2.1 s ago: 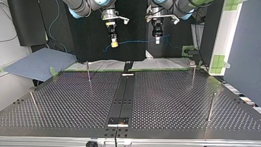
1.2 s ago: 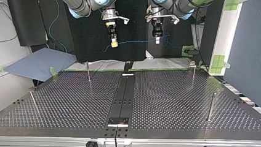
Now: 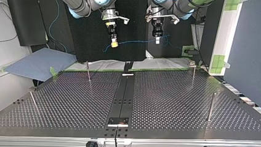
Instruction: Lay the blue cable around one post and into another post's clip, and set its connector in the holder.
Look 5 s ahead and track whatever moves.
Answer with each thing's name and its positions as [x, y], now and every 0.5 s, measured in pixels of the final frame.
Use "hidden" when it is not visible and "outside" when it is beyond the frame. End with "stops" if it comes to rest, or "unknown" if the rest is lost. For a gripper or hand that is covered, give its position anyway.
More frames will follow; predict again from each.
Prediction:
blue cable: [143, 41] [143, 41] [143, 41] [143, 41] [143, 41] [143, 41] [143, 40] [143, 40] [143, 40] [142, 41] [146, 48]
robot's left gripper: [157, 43] [157, 43] [157, 43] [157, 43] [157, 43] [157, 43] [157, 43] [154, 42] [153, 38] [150, 44] [156, 50]
robot's right gripper: [115, 45] [115, 45] [115, 44] [115, 44] [115, 44] [115, 44] [115, 40] [115, 40] [115, 40] [115, 44] [112, 49]

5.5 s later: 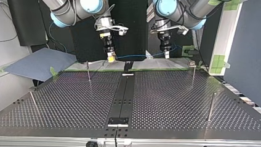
blue cable: [150, 55] [155, 63] [161, 70] [170, 73] [178, 73] [185, 78] [190, 85] [189, 89] [191, 93] [192, 95] [189, 95]
robot's left gripper: [167, 57] [183, 66] [202, 72] [213, 77] [224, 85] [239, 94] [250, 100] [245, 104] [249, 113] [250, 116] [247, 115]
robot's right gripper: [112, 59] [110, 66] [111, 67] [127, 66] [132, 66] [135, 70] [137, 76] [137, 81] [139, 84] [141, 86] [140, 87]

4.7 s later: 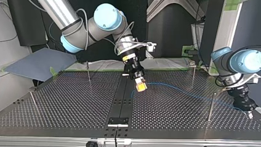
blue cable: [192, 95] [188, 95] [184, 96] [180, 96] [178, 97] [177, 96] [175, 96] [172, 95] [170, 91] [167, 87] [163, 84]
robot's left gripper: [249, 117] [242, 114] [236, 113] [230, 112] [226, 112] [226, 112] [224, 112] [222, 111] [222, 109] stops
robot's right gripper: [142, 86] [139, 87] [138, 86] [133, 89] [131, 90] [129, 90] [128, 88] [125, 83] [123, 76] [119, 70] [112, 65]

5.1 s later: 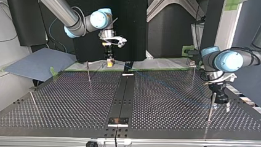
blue cable: [163, 84] [158, 81] [153, 78] [151, 73] [151, 67] [148, 64] [144, 66] [141, 70] [142, 71] stops
robot's left gripper: [222, 109] [222, 109] [222, 109] [222, 109] [222, 109] [221, 109] [222, 108] [216, 104] stops
robot's right gripper: [111, 64] [102, 58] [92, 52] [87, 43] [84, 30] [78, 33] [73, 38] [64, 47] [67, 48] [71, 50] [72, 50]

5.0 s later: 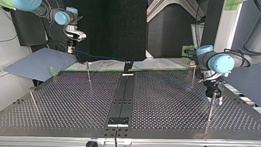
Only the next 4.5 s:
blue cable: [143, 72] [144, 77] [143, 74] [144, 74] [144, 76] [143, 78] [143, 78] [144, 78] stops
robot's left gripper: [215, 102] [216, 102] [216, 102] [216, 102] [216, 102] [215, 102] [216, 102] [218, 101] [218, 101] [221, 99]
robot's right gripper: [72, 50] [67, 49] [66, 45] [70, 43] [70, 48] [65, 53] [66, 57] [68, 57] stops

